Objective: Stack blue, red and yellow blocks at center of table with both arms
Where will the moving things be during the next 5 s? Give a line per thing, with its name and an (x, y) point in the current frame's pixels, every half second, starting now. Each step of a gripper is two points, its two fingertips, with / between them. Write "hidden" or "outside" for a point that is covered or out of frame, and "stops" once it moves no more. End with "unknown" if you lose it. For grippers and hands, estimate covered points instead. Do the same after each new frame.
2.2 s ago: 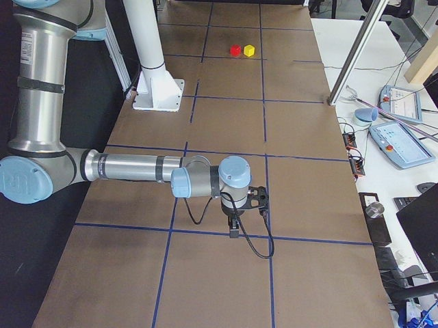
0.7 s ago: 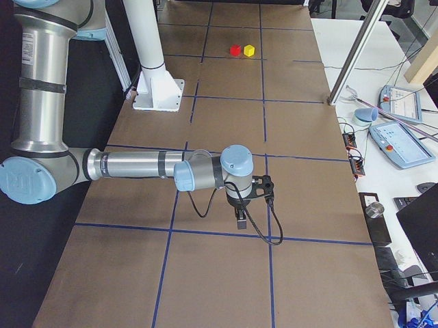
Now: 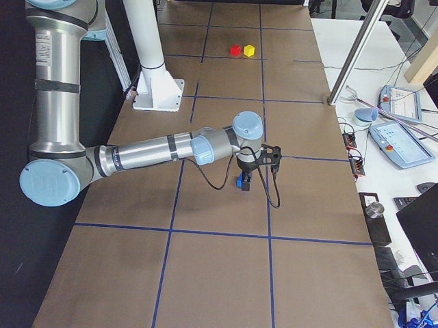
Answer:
blue block: (244, 181) (244, 181) (244, 181) (244, 181) (244, 181) (244, 181) (244, 181) (245, 177) (247, 172) (248, 149) (249, 114)
robot's right gripper: (250, 168)/(247, 189) (249, 162)/(243, 179) (245, 169)/(239, 185) (247, 168)/(241, 183) (245, 168)/(239, 183) (243, 170)/(237, 185) (245, 169)/(240, 184) (245, 173)/(241, 188) (247, 172)/(244, 183) (248, 146)/(247, 155) (249, 106)/(249, 113)

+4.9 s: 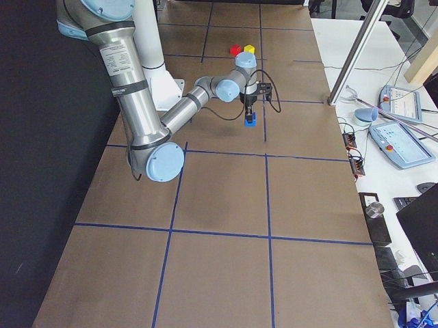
blue block: (250, 120) (248, 95) (244, 92) (243, 94) stops
robot's left gripper: outside outside outside outside outside outside outside (254, 1)/(249, 6) (254, 3)/(250, 8) (254, 12)/(250, 17) (258, 29)/(252, 34)
robot's right gripper: (250, 114)/(250, 122) (247, 90)/(247, 97) (244, 89)/(243, 95) (244, 91)/(243, 97) (242, 91)/(242, 98) (245, 85)/(244, 95) (260, 85)/(261, 96) (273, 114)/(278, 128) (265, 160)/(275, 177) (230, 197)/(236, 219) (226, 200)/(230, 223)

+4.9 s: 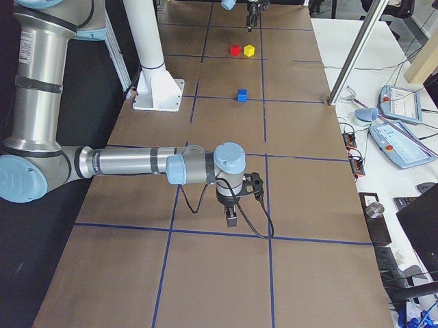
red block: (235, 51) (235, 51) (235, 51) (235, 51) (235, 51) (235, 51) (236, 51) (237, 52) (238, 62) (240, 71) (241, 79)
robot's left gripper: (257, 26)/(252, 31) (257, 35)/(251, 40) (257, 40)/(251, 45) (248, 40)/(243, 46) (240, 44)/(236, 50) (238, 47)/(234, 53) (237, 49)/(234, 53) (239, 50)/(237, 54) (239, 59)/(237, 64) (242, 76)/(241, 81) (242, 85)/(242, 91)
robot's right gripper: (226, 200)/(230, 223) (226, 201)/(230, 223) (226, 201)/(230, 223) (226, 201)/(230, 224) (225, 202)/(229, 225) (226, 208)/(231, 231) stops

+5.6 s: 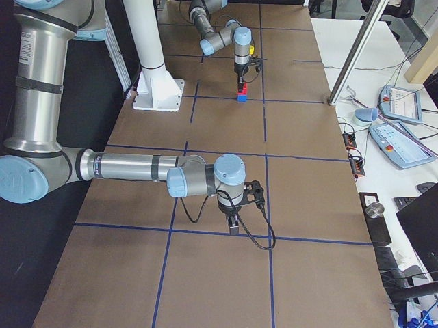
robot's left gripper: (242, 86)/(242, 92) (242, 86)/(242, 92) (243, 84)/(243, 93) (248, 73)/(247, 82) (254, 50)/(250, 58) (262, 31)/(256, 38) (263, 28)/(256, 34) (257, 41)/(250, 47) stops

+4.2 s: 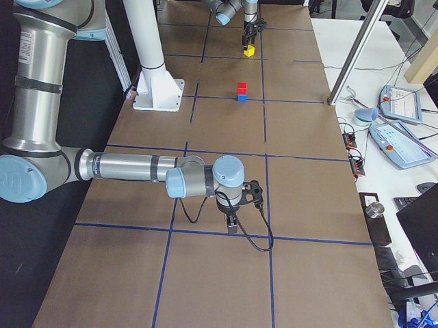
yellow block: (249, 51) (249, 51) (249, 51) (249, 51) (248, 51) (247, 51) (247, 51) (242, 70) (242, 75) (242, 80) (243, 82)
robot's left gripper: (254, 44)/(248, 50) (256, 43)/(250, 49) (256, 45)/(249, 51) (255, 46)/(249, 52) (253, 50)/(249, 54) (254, 47)/(250, 51) (253, 48)/(251, 53) (246, 67)/(246, 73) (245, 76)/(245, 82) (246, 77)/(246, 83) (248, 79)/(248, 85)

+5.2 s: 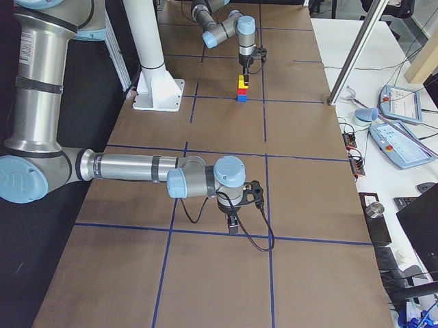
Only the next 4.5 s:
robot's left gripper: (248, 79)/(248, 85) (252, 72)/(252, 82) (259, 53)/(257, 62) (264, 23)/(261, 29) (256, 3)/(253, 9) outside/(240, 4) stops

